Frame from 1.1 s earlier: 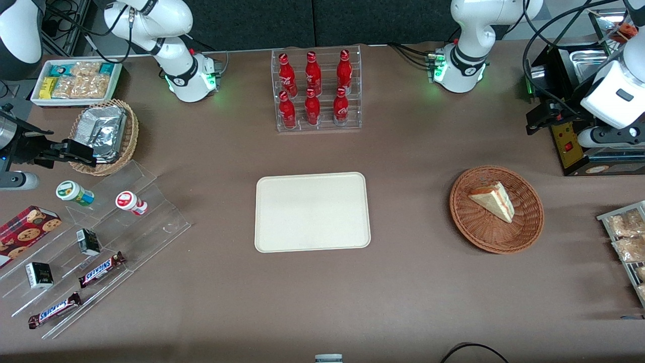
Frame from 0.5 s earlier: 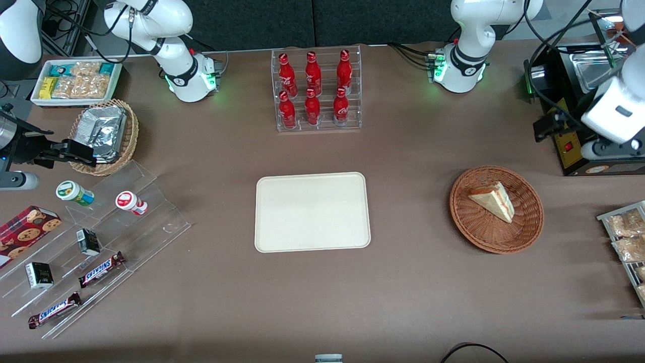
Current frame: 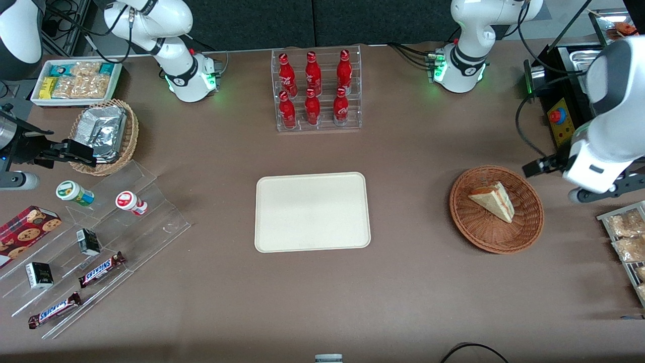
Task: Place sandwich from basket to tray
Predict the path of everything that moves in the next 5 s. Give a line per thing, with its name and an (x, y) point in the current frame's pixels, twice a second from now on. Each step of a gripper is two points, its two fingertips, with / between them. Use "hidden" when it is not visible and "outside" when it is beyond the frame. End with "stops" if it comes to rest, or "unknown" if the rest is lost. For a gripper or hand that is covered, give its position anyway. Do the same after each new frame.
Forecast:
triangular sandwich: (494, 201) (494, 201) (494, 201) (494, 203) (494, 203) (493, 205) (488, 206) (467, 198) (447, 190) (382, 194) (351, 193)
gripper: (529, 173)/(566, 163) (517, 197)/(540, 177) (499, 199)/(516, 178) (495, 199)/(510, 179) (491, 203)/(504, 183) (491, 201)/(496, 191) (489, 200)/(491, 196) (489, 186)/(494, 181) (440, 176)/(446, 173) (376, 176)/(382, 174) (345, 177)/(351, 176)

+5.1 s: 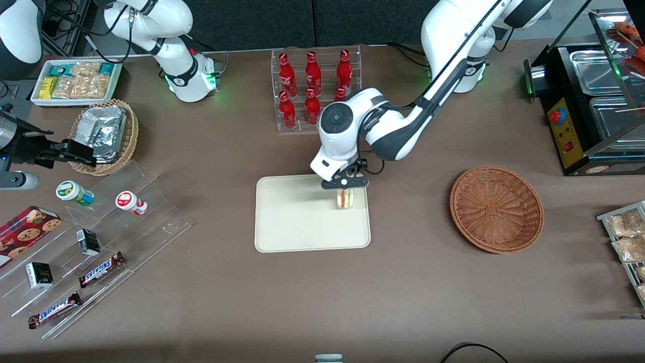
triangular sandwich: (345, 193) (340, 195) (336, 198) stops
gripper: (342, 177)/(348, 176) (332, 181)/(338, 181) (332, 188)/(337, 188) (327, 191)/(342, 190) (328, 196)/(357, 191) (363, 196)/(394, 184) (423, 187)/(458, 174) (481, 174)/(520, 162) (532, 156)/(575, 148) (544, 150)/(588, 144) (542, 151)/(583, 146)

